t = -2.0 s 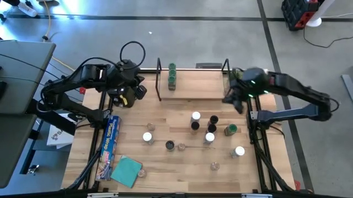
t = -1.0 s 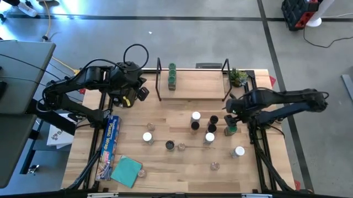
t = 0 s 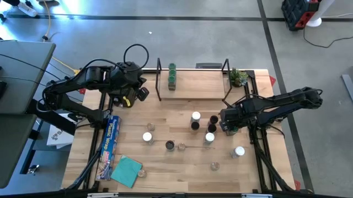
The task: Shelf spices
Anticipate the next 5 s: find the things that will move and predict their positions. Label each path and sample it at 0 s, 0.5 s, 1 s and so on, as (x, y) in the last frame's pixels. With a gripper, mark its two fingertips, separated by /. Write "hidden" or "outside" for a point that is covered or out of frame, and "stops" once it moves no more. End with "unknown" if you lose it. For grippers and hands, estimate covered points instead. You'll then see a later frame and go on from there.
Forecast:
green-lidded spice jar: (231, 130) hidden hidden hidden hidden hidden (177, 112) (177, 112) hidden hidden hidden
robot's left gripper: (146, 79)/(146, 80) (146, 80)/(146, 80) (147, 83)/(147, 83) (133, 92)/(133, 92) (133, 92)/(133, 92) (134, 94)/(134, 94) (164, 99)/(164, 101) (180, 106)/(177, 117) (178, 104)/(175, 115) (179, 107)/(177, 114) (173, 99)/(172, 106)
robot's right gripper: (230, 129)/(236, 127) (233, 120)/(239, 117) (201, 101)/(204, 95) (182, 111)/(182, 105) (176, 115)/(176, 106) (177, 103)/(177, 93) (212, 91)/(218, 83) (221, 97)/(227, 91) (220, 99)/(226, 93) (220, 98)/(226, 91) (220, 96)/(226, 90)

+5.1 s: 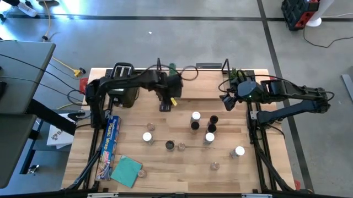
robot's left gripper: (172, 95)/(171, 102) (171, 85)/(171, 91) (172, 83)/(172, 90) (173, 82)/(173, 90) (172, 82)/(173, 90) (172, 82)/(172, 90) (172, 82)/(172, 91) (171, 77)/(172, 87) (169, 96)/(169, 103) (173, 96)/(173, 98) (174, 95)/(174, 97)

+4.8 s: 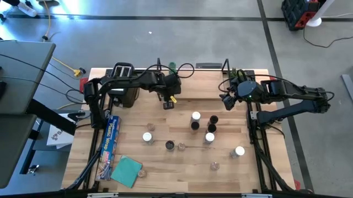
white-lidded spice jar: (238, 152) (238, 152) (238, 152) (238, 152) (238, 152) hidden hidden hidden hidden hidden (226, 131)
robot's left gripper: (173, 96)/(174, 97) (176, 93)/(176, 95) (181, 88)/(181, 89) (176, 78)/(177, 80) (149, 82)/(150, 84) (141, 87)/(142, 89) (141, 86)/(142, 87) (144, 89)/(145, 91) (146, 89)/(148, 91) stops
robot's right gripper: (220, 95)/(227, 89) (220, 95)/(227, 89) (220, 95)/(227, 89) (216, 106)/(220, 97) (200, 124)/(201, 116) (228, 149)/(230, 139) (243, 156)/(240, 145) (241, 157)/(238, 146) (241, 158)/(236, 148) (239, 157)/(235, 150) (236, 148)/(234, 140)

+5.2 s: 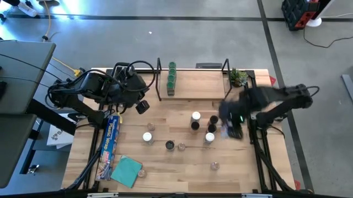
white-lidded spice jar: (226, 131) (195, 89) (187, 80) (183, 79) (183, 79) hidden hidden hidden (182, 73) stops
robot's right gripper: (227, 131)/(228, 124) (194, 88)/(197, 82) (186, 80)/(188, 75) (180, 77)/(183, 71) (184, 77)/(186, 71) (186, 87)/(186, 86) (184, 83)/(184, 82) (180, 80)/(180, 79) (182, 76)/(182, 76) (183, 77)/(183, 76) (188, 71)/(188, 71)

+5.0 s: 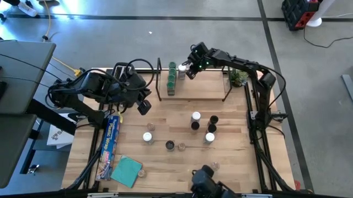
white-lidded spice jar: (195, 118) (195, 118) (195, 118) (195, 118) (195, 118) (195, 118) (191, 109) (187, 100) (185, 89) (183, 83) (181, 82)
robot's left gripper: (150, 90)/(151, 92) (150, 90)/(151, 92) (150, 90)/(151, 92) (149, 90)/(150, 92) (148, 87)/(149, 89) (140, 94)/(141, 96) (134, 92)/(135, 94) (134, 89)/(135, 91) (134, 86)/(135, 88) (133, 83)/(135, 85) (134, 83)/(135, 84)
robot's right gripper: (188, 71)/(188, 71) (183, 72)/(184, 72) (185, 73)/(186, 72) (186, 85)/(186, 85) (201, 107)/(201, 105) (194, 117)/(201, 109) (193, 120)/(200, 112) (192, 115)/(196, 110) (186, 86)/(190, 80) (183, 84)/(185, 78) (180, 81)/(182, 74)

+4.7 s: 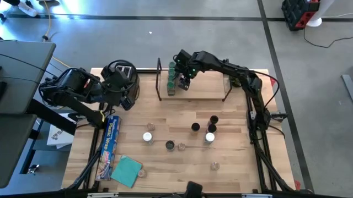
robot's right gripper: (182, 82)/(185, 76) (180, 81)/(181, 74) (179, 76)/(181, 68) (188, 87)/(189, 84) (186, 80)/(186, 79) (186, 76)/(187, 75) (182, 87)/(182, 87) (178, 79)/(178, 79) (177, 77)/(177, 77) (175, 69)/(175, 69) (200, 83)/(200, 83)

